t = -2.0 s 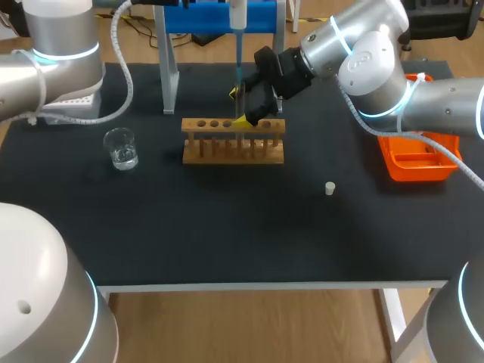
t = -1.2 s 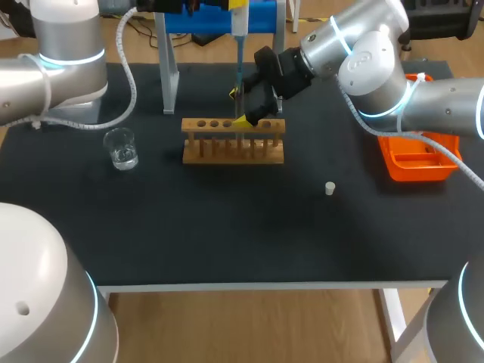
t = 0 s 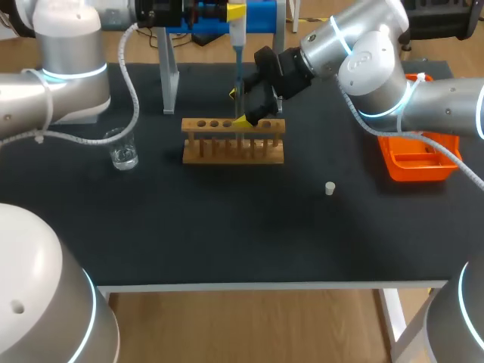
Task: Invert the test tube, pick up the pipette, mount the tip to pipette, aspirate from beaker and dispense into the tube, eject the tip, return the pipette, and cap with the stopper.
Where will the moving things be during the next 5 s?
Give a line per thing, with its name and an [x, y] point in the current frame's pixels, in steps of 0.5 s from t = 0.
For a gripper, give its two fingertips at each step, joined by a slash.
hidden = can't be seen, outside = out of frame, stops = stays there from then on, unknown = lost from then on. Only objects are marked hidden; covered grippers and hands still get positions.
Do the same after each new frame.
white and blue pipette: [237, 27] [237, 32] [238, 34] stops
robot's left gripper: outside/[246, 6] [245, 5]/[246, 11] [246, 7]/[247, 14] [247, 9]/[248, 16] stops

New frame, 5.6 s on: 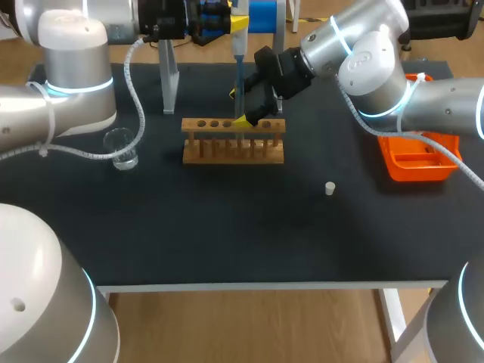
robot's right gripper: [233, 125]/[229, 100] [241, 120]/[237, 95] [267, 98]/[267, 70] [285, 55]/[288, 22] [291, 16]/outside outside outside outside outside outside outside

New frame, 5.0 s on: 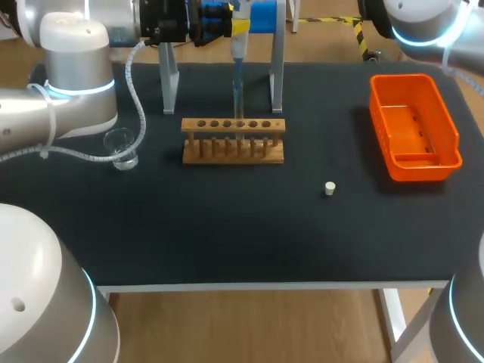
robot's right gripper: outside outside outside outside outside [300, 44]/[296, 9] [285, 90]/[277, 61] [264, 112]/[257, 87] [244, 120]/[240, 96] [229, 126]/[228, 102] [224, 124]/[222, 100]

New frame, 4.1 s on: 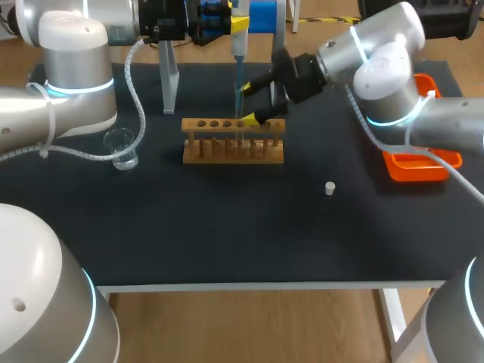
white and blue pipette: [240, 38] [240, 38] [240, 38] [240, 38] [240, 38] [240, 38] [240, 38] [241, 33] [242, 29] [244, 23] [245, 17]
robot's left gripper: [247, 11]/[249, 19] [247, 11]/[249, 19] [247, 11]/[249, 19] [247, 11]/[249, 19] [247, 11]/[249, 19] [247, 11]/[249, 19] [247, 11]/[249, 19] [247, 6]/[249, 14] [249, 2]/[251, 9] outside/[254, 2] outside
robot's right gripper: [240, 122]/[237, 99] [227, 125]/[225, 100] [222, 125]/[220, 100] [221, 124]/[220, 99] [225, 122]/[225, 97] stops

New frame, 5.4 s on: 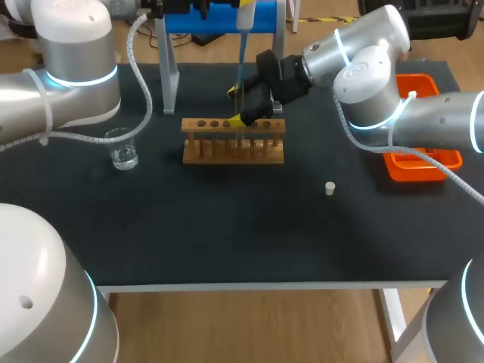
white and blue pipette: [247, 12] [244, 6] [232, 18] [224, 58] [240, 84] [249, 97] [250, 100] stops
robot's left gripper: outside outside outside [231, 29]/[235, 39] [250, 57]/[253, 66] [256, 73]/[260, 82] stops
robot's right gripper: [227, 123]/[226, 99] [227, 123]/[226, 99] [227, 123]/[226, 98] [227, 123]/[226, 99] [227, 123]/[226, 98] [227, 123]/[226, 98] [228, 122]/[228, 97] [259, 115]/[256, 87] [300, 117]/[296, 87] [308, 129]/[302, 96] [289, 124]/[283, 93]

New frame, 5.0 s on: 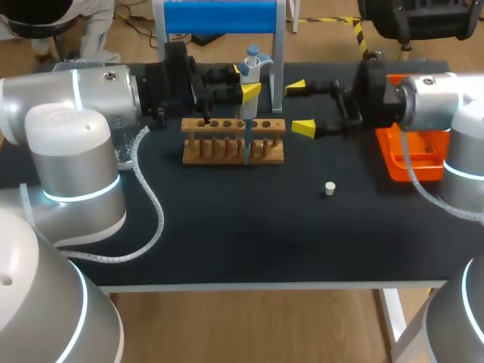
white and blue pipette: [250, 101] [250, 101] [250, 101] [250, 101] [250, 101] [250, 101] [250, 100] [251, 100] [274, 93] [311, 81] [340, 70]
robot's left gripper: [256, 75]/[260, 84] [256, 75]/[260, 84] [256, 75]/[260, 84] [256, 75]/[260, 84] [256, 75]/[260, 84] [256, 75]/[260, 84] [257, 73]/[261, 83] [257, 74]/[261, 84] [253, 63]/[266, 96] stops
robot's right gripper: [289, 124]/[283, 93] [269, 124]/[265, 92] [249, 122]/[248, 91] [237, 112]/[237, 82] [230, 111]/[230, 81] [227, 105]/[227, 84] [227, 104]/[227, 95] [228, 106]/[227, 98] [244, 102]/[243, 94] [290, 88]/[288, 80] [343, 68]/[340, 61]

